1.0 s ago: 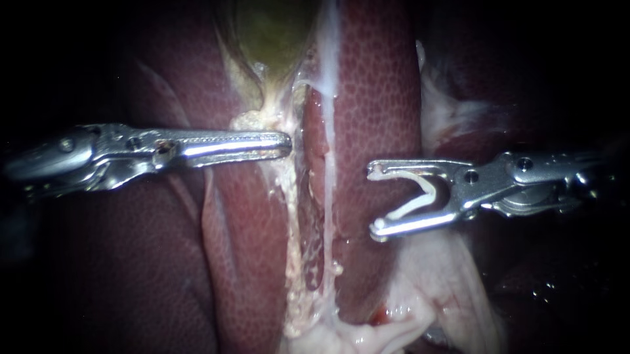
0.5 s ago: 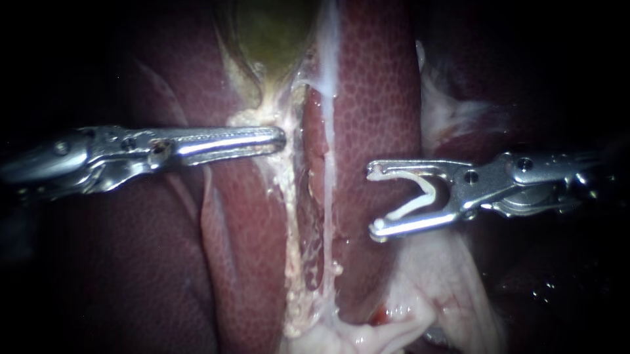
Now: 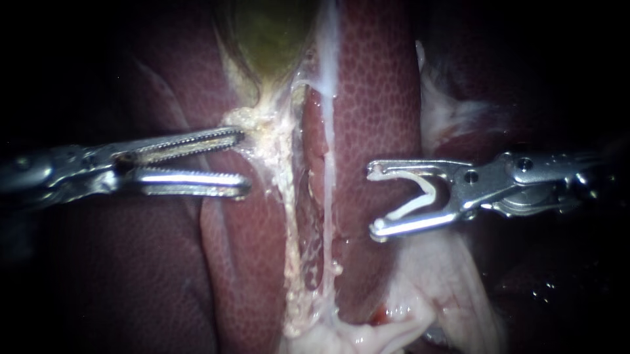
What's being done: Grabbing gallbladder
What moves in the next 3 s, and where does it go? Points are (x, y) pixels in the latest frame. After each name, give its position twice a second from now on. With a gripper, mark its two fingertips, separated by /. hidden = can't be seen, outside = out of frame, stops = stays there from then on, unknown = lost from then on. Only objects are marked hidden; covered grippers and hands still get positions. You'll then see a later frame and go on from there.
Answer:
left gripper: (241, 135)/(247, 187) (219, 109)/(228, 170) (236, 94)/(245, 155) (256, 102)/(267, 164) (269, 123)/(277, 171) (281, 141)/(281, 148) (257, 126)/(257, 134)

